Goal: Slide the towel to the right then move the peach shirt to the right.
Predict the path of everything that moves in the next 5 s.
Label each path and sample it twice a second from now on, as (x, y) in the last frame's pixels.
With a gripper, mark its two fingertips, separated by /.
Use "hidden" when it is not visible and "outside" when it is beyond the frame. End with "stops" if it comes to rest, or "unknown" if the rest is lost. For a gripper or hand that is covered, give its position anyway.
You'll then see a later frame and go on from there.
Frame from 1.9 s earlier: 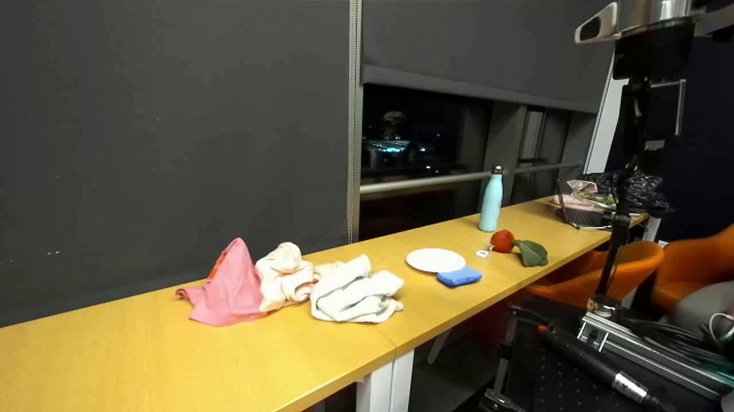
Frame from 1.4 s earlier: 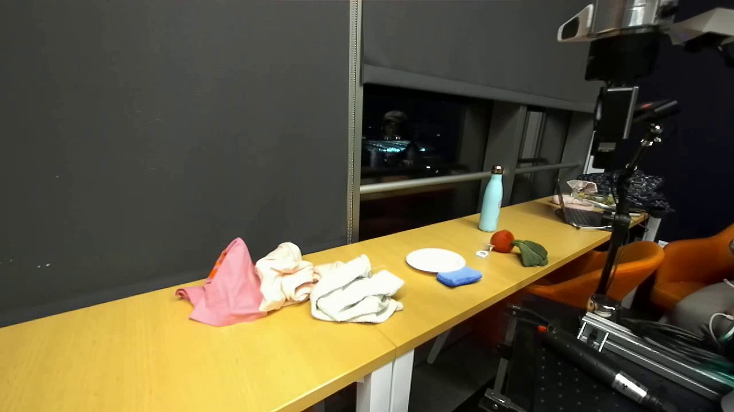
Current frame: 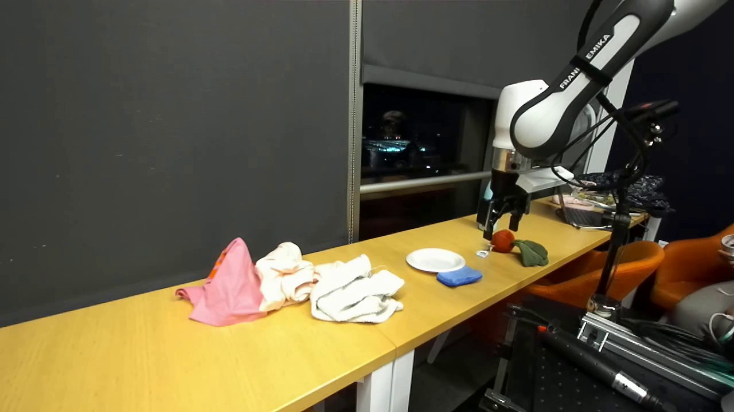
white towel: (356, 293) (356, 293) (356, 293) (356, 293) (356, 293) (356, 293) (356, 293) (356, 293) (356, 294) (360, 295) (382, 290)
gripper: (513, 229)/(489, 238) (505, 229)/(480, 237) (461, 228)/(435, 234) (451, 254)/(424, 262) (442, 261)/(415, 269) (437, 261)/(410, 269) (391, 245)/(362, 249) (361, 265)/(330, 272) (380, 266)/(350, 274) (370, 289)/(343, 300) (376, 291)/(365, 295)

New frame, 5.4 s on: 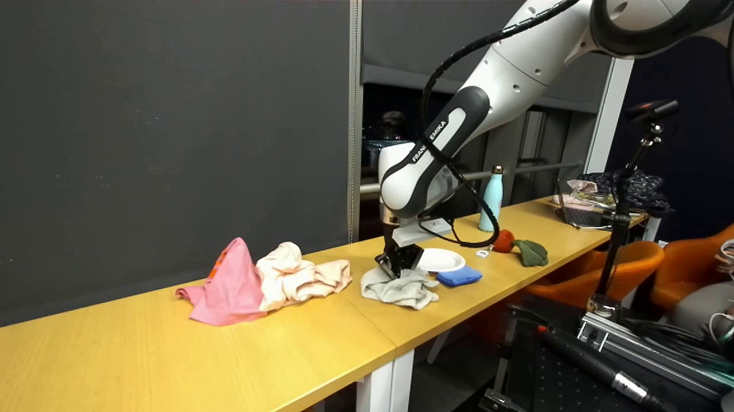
white towel: (399, 286) (430, 278) (456, 269) (462, 261) (460, 255) (451, 251) (443, 247) stops
white plate: (435, 260) (453, 254) (467, 248) (472, 243) stops
blue sponge: (459, 276) (483, 276) (503, 277) (510, 278) stops
gripper: (403, 284)/(398, 286) (437, 276)/(433, 278) (462, 268)/(458, 270) (467, 261)/(463, 262) (466, 252)/(461, 253) (463, 250)/(446, 252) (429, 225)/(402, 225) (390, 236)/(359, 235) (359, 243)/(326, 242) (356, 246)/(323, 245) (337, 244)/(304, 244)

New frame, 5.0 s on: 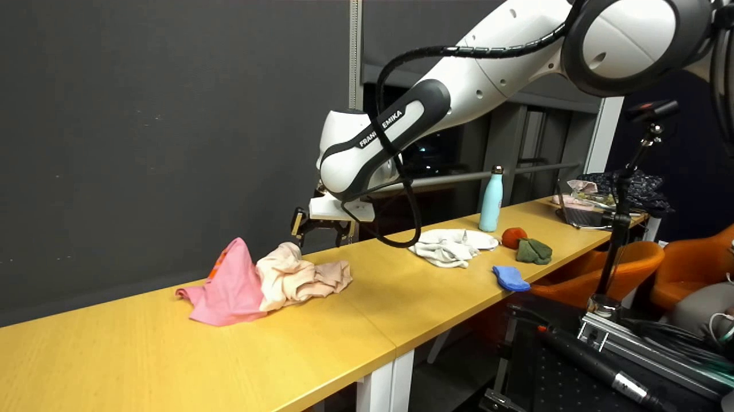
peach shirt: (297, 278) (297, 278) (297, 278) (298, 281) (299, 279) (291, 264) (242, 222) (151, 191) (164, 196) (181, 176) (155, 128)
pink cloth: (228, 290) (228, 290) (228, 290) (228, 290) (228, 290) (228, 290) (227, 292) (215, 299) stops
gripper: (337, 244)/(304, 244) (298, 246)/(262, 245) (290, 258)/(252, 260) (310, 269)/(273, 276) (304, 274)/(284, 279) (287, 235)/(285, 235) (227, 160)/(224, 160) (142, 92)/(138, 90) (165, 107)/(162, 105) (182, 93)/(179, 92) (161, 16)/(157, 14)

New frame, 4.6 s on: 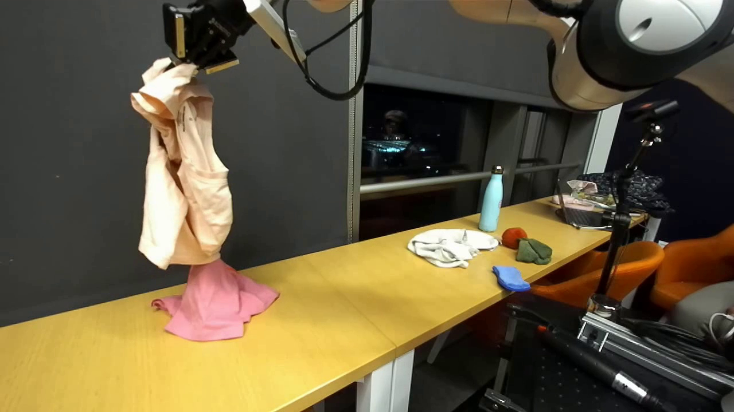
peach shirt: (185, 172) (156, 123) (242, 158) (236, 228) (252, 252) (288, 265) (335, 271) (351, 277) stops
gripper: (179, 83)/(175, 81) (163, 5)/(160, 3) (232, 56)/(230, 54) (242, 141)/(240, 140) (256, 168)/(253, 168) (323, 187)/(321, 187) (380, 205)/(378, 206) (408, 217)/(400, 224) (379, 201)/(355, 214) (356, 211)/(324, 223) (355, 210)/(322, 221)

